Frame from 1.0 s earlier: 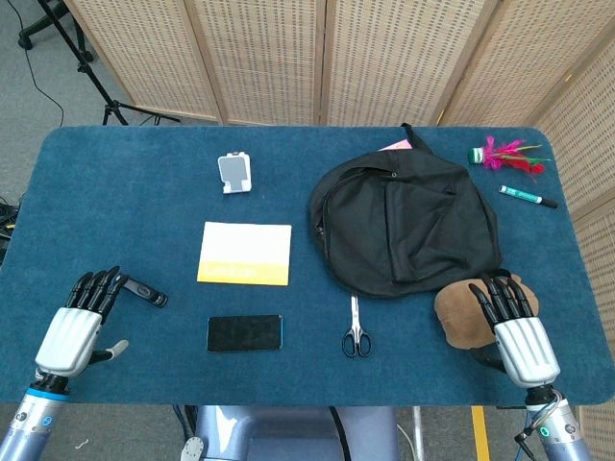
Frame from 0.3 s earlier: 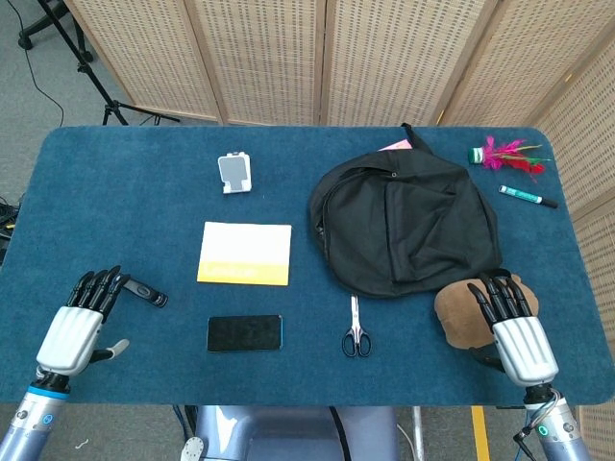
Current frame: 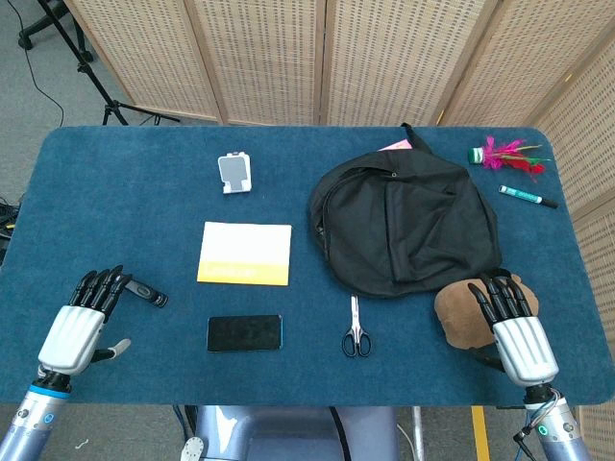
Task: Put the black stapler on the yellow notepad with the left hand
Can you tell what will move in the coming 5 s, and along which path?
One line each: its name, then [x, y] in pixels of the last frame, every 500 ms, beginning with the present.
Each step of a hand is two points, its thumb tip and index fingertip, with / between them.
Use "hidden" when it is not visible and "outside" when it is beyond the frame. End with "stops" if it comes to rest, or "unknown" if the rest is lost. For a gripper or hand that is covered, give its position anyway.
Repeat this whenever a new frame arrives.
black stapler: [142, 290] [142, 290] [142, 290] [142, 290] [142, 290] [142, 290] [142, 290] [141, 290] [144, 282] [170, 264] [197, 253]
left robot hand: [129, 341]/[130, 276] [126, 321]/[135, 255] [128, 312]/[145, 249] [126, 314]/[149, 255] [130, 317]/[154, 264] [135, 314]/[155, 273] [139, 304]/[150, 280] [140, 300]/[148, 282] [143, 292]/[150, 274] [169, 275]/[176, 257] [196, 265]/[203, 246]

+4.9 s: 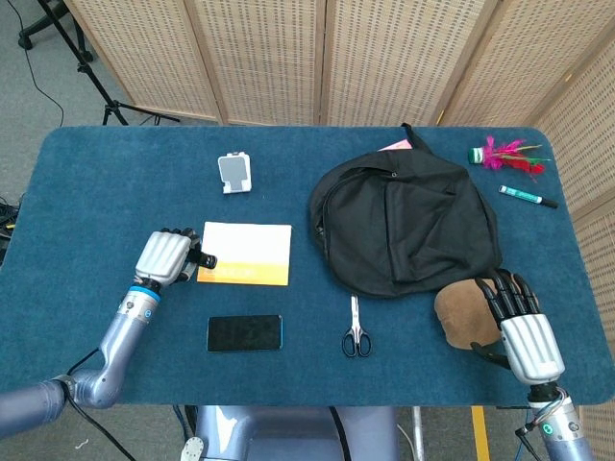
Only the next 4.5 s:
black stapler: [191, 255] [219, 249] [234, 252] [236, 253] stops
left robot hand: [190, 266]/[197, 247] [219, 261]/[226, 241] [235, 264]/[242, 244] [237, 267]/[243, 240] [237, 274]/[248, 231] [233, 277]/[246, 217] [197, 287]/[212, 224] [135, 323]/[151, 258] [120, 334]/[130, 269] [111, 341]/[118, 275]

